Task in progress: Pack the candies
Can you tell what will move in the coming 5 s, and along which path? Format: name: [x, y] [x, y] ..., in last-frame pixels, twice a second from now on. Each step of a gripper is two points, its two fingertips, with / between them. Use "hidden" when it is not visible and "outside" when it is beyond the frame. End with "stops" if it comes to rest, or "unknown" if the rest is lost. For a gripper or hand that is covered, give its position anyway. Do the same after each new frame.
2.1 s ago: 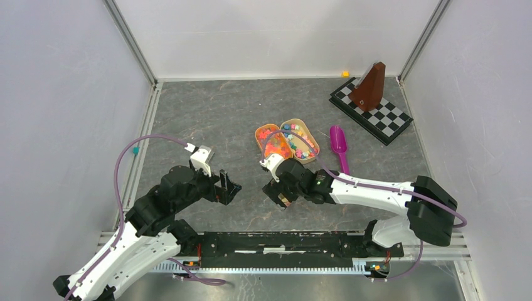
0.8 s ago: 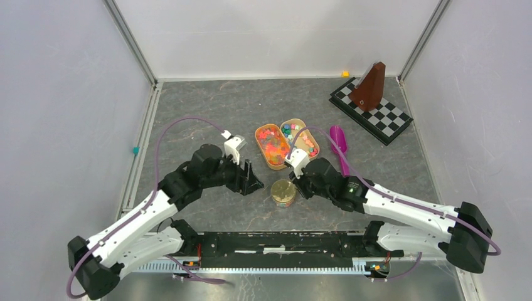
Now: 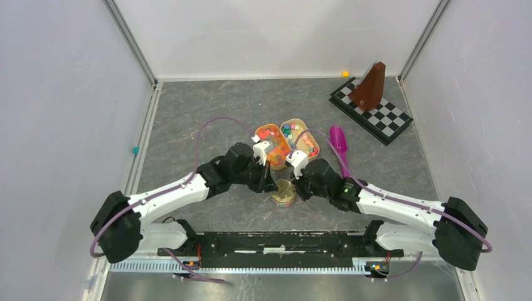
robot's left gripper: [277, 189]/[277, 189] [277, 191]/[277, 191] [278, 191]/[278, 191] [278, 191]/[278, 191] [277, 191]/[277, 191] [277, 192]/[277, 192] [277, 192]/[277, 192] [277, 192]/[277, 192] [275, 193]/[275, 193] [267, 186]/[267, 186] [261, 190]/[262, 190]
robot's right gripper: [291, 187]/[291, 187] [291, 187]/[291, 187] [293, 189]/[293, 189] [289, 191]/[289, 191] [290, 192]/[290, 192] [291, 193]/[291, 193] [284, 175]/[284, 175] [291, 195]/[291, 195] [287, 176]/[287, 176] [278, 175]/[278, 175] [277, 189]/[277, 189]

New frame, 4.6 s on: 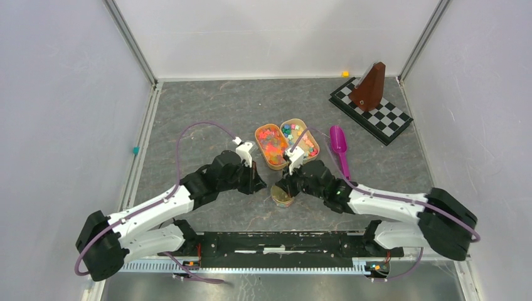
candy jar with gold lid: [283, 193] [283, 193] [283, 193] [283, 193] [283, 193] [283, 193] [283, 193] [283, 193] [288, 192] [294, 191] [297, 191]
robot's left gripper: [265, 185]/[265, 185] [260, 190]/[263, 190] [257, 190]/[265, 193] [257, 190]/[267, 193] [256, 191]/[268, 195] [260, 197]/[277, 206] [260, 202]/[277, 213] [266, 198]/[282, 212] [279, 193]/[295, 206] [288, 189]/[304, 204] [292, 187]/[308, 204]
robot's right gripper: [275, 183]/[275, 183] [278, 186]/[278, 186] [286, 185]/[286, 185] [287, 181]/[287, 181] [290, 192]/[290, 192] [290, 181]/[301, 173] [297, 183]/[317, 170] [301, 187]/[320, 174] [301, 190]/[320, 177] [297, 190]/[315, 176] [297, 186]/[310, 176]

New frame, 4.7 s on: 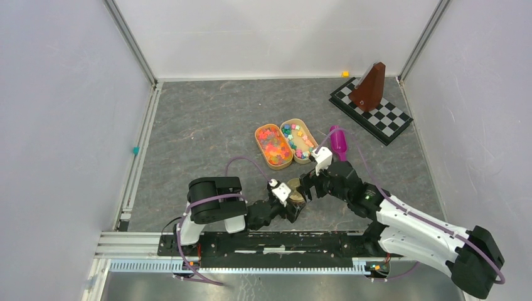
robot's right gripper: [297, 188]/[314, 175] [298, 183]/[307, 177] [299, 182]/[303, 178] [303, 183]/[306, 181] [310, 188]/[311, 187] [310, 203]/[310, 203] [312, 187]/[318, 183] [304, 179]/[310, 175] [303, 181]/[307, 178] [308, 184]/[310, 182] [313, 187]/[314, 187]

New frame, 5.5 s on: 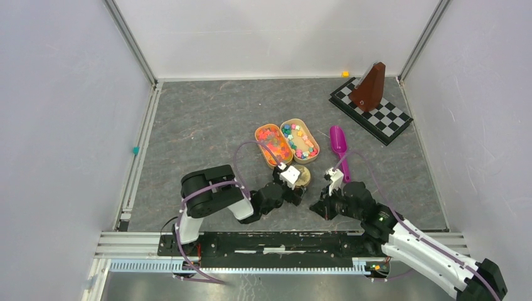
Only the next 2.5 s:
candy jar with gold lid: [299, 177] [296, 176] [292, 182] stops
robot's left gripper: [291, 175]/[307, 188] [287, 174]/[303, 187] [282, 180]/[299, 194] [276, 189]/[292, 204] [261, 191]/[277, 208] [254, 168]/[274, 180]
robot's right gripper: [310, 207]/[310, 207] [314, 201]/[314, 200] [316, 191]/[320, 188] [314, 185]/[324, 179] [311, 180]/[331, 168] [323, 163]/[348, 155]

